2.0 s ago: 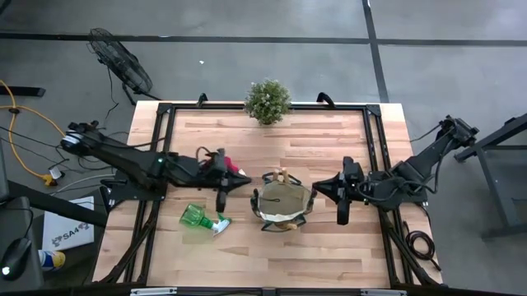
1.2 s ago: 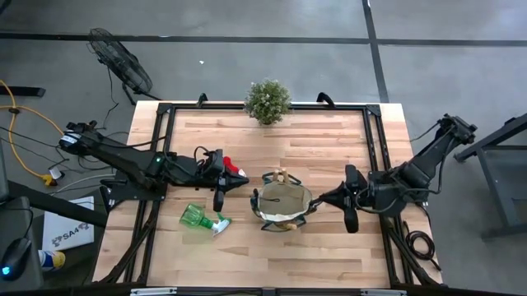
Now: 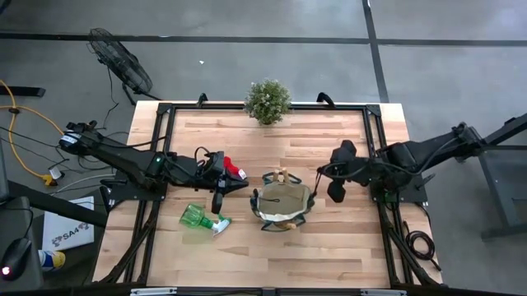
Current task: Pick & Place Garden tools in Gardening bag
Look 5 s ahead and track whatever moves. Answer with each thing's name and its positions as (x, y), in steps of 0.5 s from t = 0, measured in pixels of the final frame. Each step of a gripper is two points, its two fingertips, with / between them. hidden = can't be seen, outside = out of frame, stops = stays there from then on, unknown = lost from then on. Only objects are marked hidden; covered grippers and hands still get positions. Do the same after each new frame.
green spray bottle: (203, 219) (203, 219) (203, 219) (203, 219) (203, 219) (203, 219) (203, 219) (204, 219) (204, 219) (205, 219) (218, 210)
robot's left gripper: (249, 184)/(249, 184) (248, 187)/(248, 187) (245, 190)/(245, 190) (240, 194)/(240, 196) (223, 196)/(222, 199) (212, 204)/(207, 215) (210, 216)/(204, 227) (211, 216)/(205, 227) (211, 218)/(204, 229) (210, 219)/(206, 225) (217, 214)/(214, 222)
robot's right gripper: (317, 171)/(317, 171) (319, 178)/(319, 178) (319, 176)/(319, 176) (316, 179)/(320, 173) (315, 180)/(320, 173) (315, 180)/(320, 173) (316, 180)/(320, 173) (316, 180)/(321, 173) (316, 180)/(321, 173) (316, 180)/(321, 173) (326, 183)/(331, 177)

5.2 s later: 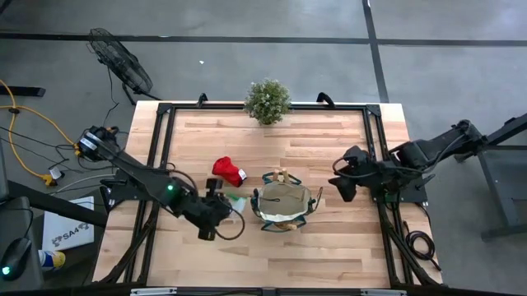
green spray bottle: (223, 206) (243, 198) (264, 189) (280, 182) (278, 181) (277, 182) (276, 182) (275, 183) (281, 183) (289, 183) (299, 184)
robot's left gripper: (228, 207)/(227, 216) (266, 193)/(267, 204) (290, 181)/(293, 191) (289, 175)/(292, 184) (288, 174)/(291, 183) (284, 172)/(287, 181) (284, 174)/(286, 183) (283, 174)/(286, 187) (282, 174)/(285, 187) (273, 178)/(275, 192) (253, 177)/(257, 192)
robot's right gripper: (329, 181)/(334, 174) (328, 186)/(332, 178) (315, 194)/(315, 185) (308, 184)/(310, 179) (295, 182)/(297, 176) (284, 179)/(287, 173) (284, 177)/(287, 174) (285, 177)/(286, 176) (287, 177)/(288, 176) (302, 172)/(303, 171) (314, 174)/(315, 172)

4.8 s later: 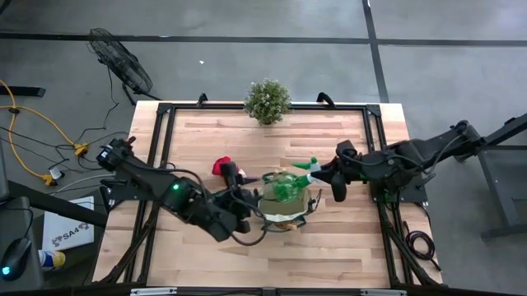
green spray bottle: (294, 183) (299, 188) (295, 193) (295, 194) (297, 196) (300, 196) (301, 198) stops
canvas gardening bag: (283, 201) (283, 201) (283, 201) (283, 201) (285, 200) (289, 199) (293, 199) (300, 201) stops
robot's left gripper: (260, 178)/(263, 193) (251, 175)/(256, 190) (249, 175)/(254, 189) (248, 174)/(254, 189) (246, 173)/(252, 188) (246, 175)/(252, 190) (247, 175)/(252, 190) (246, 176)/(252, 190) (246, 176)/(252, 190) (246, 177)/(252, 191) (237, 164)/(243, 177)
robot's right gripper: (311, 174)/(311, 172) (309, 182)/(309, 180) (301, 184)/(302, 182) (302, 187)/(303, 185) (302, 188)/(302, 186) (304, 190)/(304, 187) (303, 194)/(303, 192) (306, 192)/(307, 190) (307, 193)/(308, 190) (306, 198)/(310, 190) (313, 186)/(318, 178)

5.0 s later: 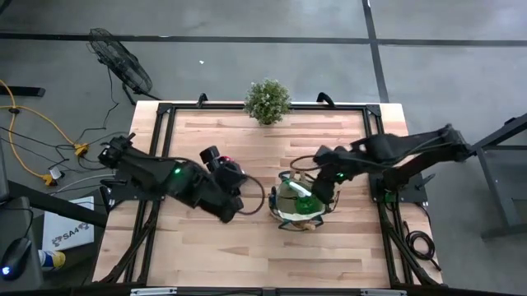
red gardening glove: (229, 171) hidden (229, 171) (229, 171) (233, 180) (249, 176) (267, 170) (275, 165) (273, 165) (273, 167) (277, 169)
robot's left gripper: (237, 164)/(243, 177) (233, 169)/(232, 181) (226, 170)/(223, 177) (227, 170)/(224, 177) (226, 180)/(226, 181) (237, 185)/(237, 185) (266, 176)/(266, 176) (274, 168)/(274, 168) (276, 168)/(276, 168) (277, 168)/(277, 169) (276, 166)/(276, 175)
robot's right gripper: (313, 186)/(318, 178) (325, 177)/(329, 170) (325, 177)/(330, 170) (325, 177)/(330, 170) (325, 176)/(330, 169) (324, 177)/(328, 169) (305, 179)/(307, 169) (289, 173)/(291, 161) (279, 171)/(282, 159) (280, 165)/(281, 164) (283, 163)/(283, 163)

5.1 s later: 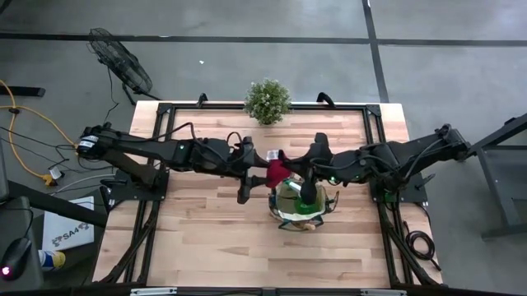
red gardening glove: (278, 169) (290, 189) (292, 199) (288, 198) (287, 194) (287, 197) (287, 201) (287, 204) stops
robot's left gripper: (275, 167)/(275, 179) (262, 158)/(264, 172) (262, 157)/(264, 172) (260, 159)/(262, 173) (260, 159)/(262, 173) (260, 159)/(262, 173) (260, 161)/(261, 175) (259, 162)/(261, 176) (259, 164)/(261, 178) (256, 158)/(258, 172) (244, 158)/(247, 171)
robot's right gripper: (284, 164)/(284, 164) (298, 179)/(298, 179) (295, 193)/(295, 193) (295, 190)/(295, 190) (294, 181)/(294, 181) (292, 184)/(292, 184) (288, 196)/(289, 194) (287, 200)/(290, 192) (292, 197)/(295, 189) (307, 188)/(307, 188) (330, 178)/(330, 178)

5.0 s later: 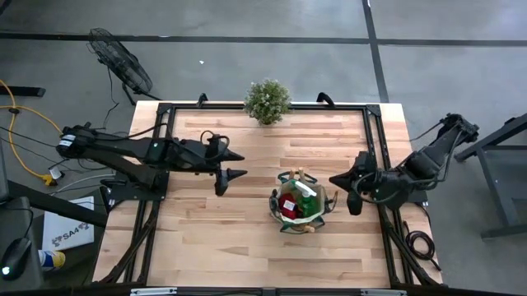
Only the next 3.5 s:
robot's left gripper: (244, 158)/(247, 171) (231, 158)/(232, 170) (215, 157)/(215, 167) (205, 150)/(205, 159) (201, 145)/(204, 153) (205, 152)/(207, 161) (208, 161)/(208, 171) (208, 161)/(208, 171)
robot's right gripper: (330, 178)/(330, 178) (323, 180)/(323, 180) (324, 169)/(324, 169) (328, 167)/(328, 167) (327, 172)/(327, 172) (329, 169)/(328, 169) stops

